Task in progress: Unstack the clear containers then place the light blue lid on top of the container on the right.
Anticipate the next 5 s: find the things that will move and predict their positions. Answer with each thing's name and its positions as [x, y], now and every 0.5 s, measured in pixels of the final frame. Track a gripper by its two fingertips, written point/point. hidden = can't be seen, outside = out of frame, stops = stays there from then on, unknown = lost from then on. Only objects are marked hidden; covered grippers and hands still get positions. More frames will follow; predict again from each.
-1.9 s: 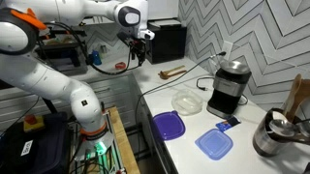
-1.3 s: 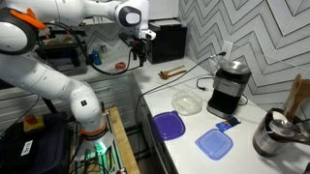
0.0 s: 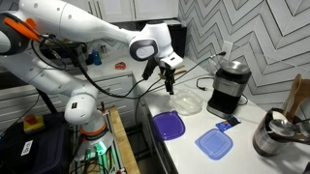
clear plastic container: [187, 101] [187, 101] [187, 101] [187, 101] [187, 101] [187, 101] [187, 97] [187, 88] [186, 83] [187, 84] [205, 102]
gripper: [172, 94]/[173, 84] [171, 102]/[174, 91] [174, 103]/[178, 93] [180, 102]/[184, 92] [180, 105]/[185, 95] [182, 105]/[184, 100] [183, 101]/[184, 100] [183, 92]/[184, 91] [181, 88]/[181, 87] [181, 88]/[181, 87] [192, 106]/[193, 105]

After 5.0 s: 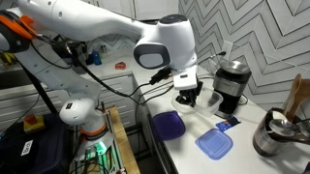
clear plastic container: [205, 102] [204, 130] [203, 159] hidden hidden [217, 172] [210, 164] [212, 168] [214, 168] stops
gripper: [192, 106]/[193, 105] [189, 146]/[191, 145] [192, 171]/[194, 170] outside outside/[207, 172] [197, 150]/[213, 141] [185, 141]/[201, 133] [186, 145]/[202, 137] [189, 146]/[204, 138] [192, 143]/[202, 139] [194, 143]/[204, 139]

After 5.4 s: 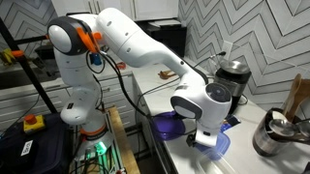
light blue lid: [212, 145] [214, 144] [213, 142] [211, 141] [211, 137] [208, 126] [204, 122] [206, 125] [209, 134] [211, 151] hidden
gripper: [193, 146]/[208, 138] [195, 148]/[204, 143] [200, 147]/[202, 146] [199, 147]/[201, 146] [199, 143]/[200, 143] [196, 133]/[198, 132] [191, 132]/[192, 131] [192, 135]/[194, 134] [196, 145]/[197, 143] [201, 171]/[202, 168] outside

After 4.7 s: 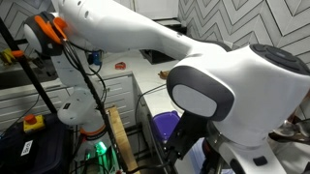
clear plastic container: [217, 169] hidden hidden [217, 169] [215, 168] [212, 167] [209, 165] [207, 163] stops
light blue lid: [210, 157] hidden hidden [219, 166] [217, 165] [214, 162] [211, 160] [209, 156] [208, 153] stops
gripper: outside outside outside outside outside outside outside outside outside [215, 172]/[214, 170] [219, 172]/[218, 171]

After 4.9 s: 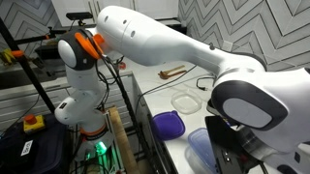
clear plastic container: [206, 161] [206, 166] [207, 167] [208, 167] [209, 168] [211, 168] [212, 168] stops
light blue lid: [210, 150] [209, 153] [210, 157] [211, 158] [212, 159] [213, 159] [215, 159] [217, 161] stops
gripper: [219, 172]/[218, 169] outside outside outside outside outside outside outside outside outside outside/[221, 170]

